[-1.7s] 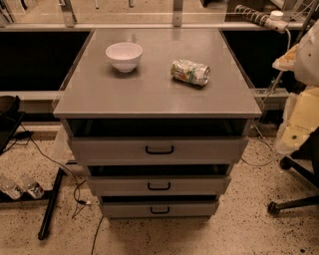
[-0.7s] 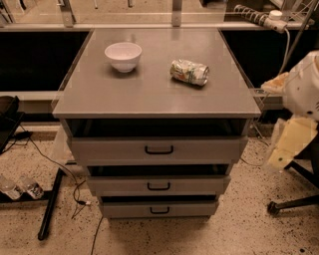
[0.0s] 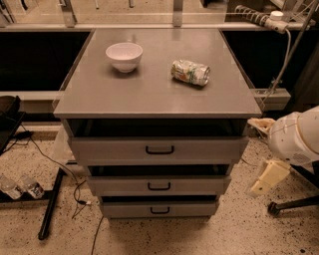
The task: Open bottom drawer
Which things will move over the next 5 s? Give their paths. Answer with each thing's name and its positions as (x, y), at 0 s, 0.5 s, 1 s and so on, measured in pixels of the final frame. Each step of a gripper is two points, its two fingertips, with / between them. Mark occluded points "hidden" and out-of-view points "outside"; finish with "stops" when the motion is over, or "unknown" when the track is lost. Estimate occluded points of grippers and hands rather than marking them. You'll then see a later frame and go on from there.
robot gripper with yellow fingers: (248, 121)/(251, 194) (249, 120)/(252, 194) (238, 134)/(238, 203) (226, 153)/(221, 216) (221, 164)/(214, 223) (216, 176)/(207, 230) (213, 181)/(203, 234) (212, 185)/(202, 236) (214, 191)/(205, 240) (210, 194)/(203, 241) (206, 197)/(200, 243)

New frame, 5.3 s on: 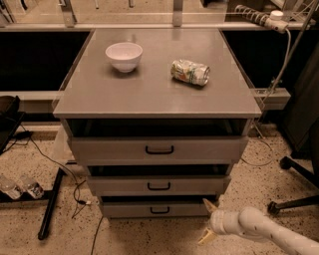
grey drawer with black handle: (159, 204) (159, 204) (159, 204) (159, 204) (159, 204) (159, 205) (159, 208) (159, 214) (159, 218) stops
robot gripper with yellow fingers: (204, 199)/(199, 244) (200, 199)/(198, 241) (201, 195)/(198, 234) (202, 193)/(196, 228) (202, 193)/(195, 226) (199, 197)/(193, 220) (194, 203)/(192, 215) (198, 217)/(197, 223) (201, 231)/(200, 234) (200, 230)/(200, 233) (202, 221)/(201, 244)

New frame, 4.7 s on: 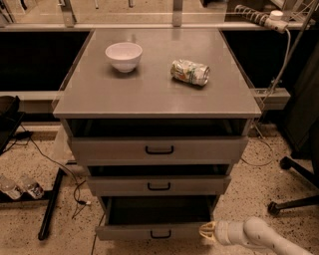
robot gripper with yellow fingers: (199, 229)/(199, 232) (203, 217)/(201, 249) (204, 212)/(202, 253) (200, 217)/(198, 247) (199, 223)/(197, 241) (200, 228)/(199, 238) (200, 230)/(199, 240) (199, 229)/(199, 239) (199, 228)/(198, 237) (201, 229)/(200, 240) (203, 230)/(202, 243)

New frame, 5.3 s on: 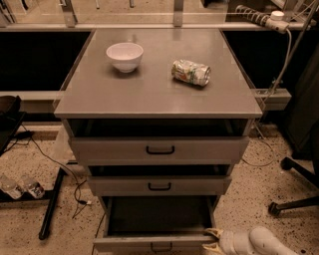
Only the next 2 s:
robot gripper with yellow fingers: (205, 231)/(203, 246) (206, 239)/(204, 252) stops

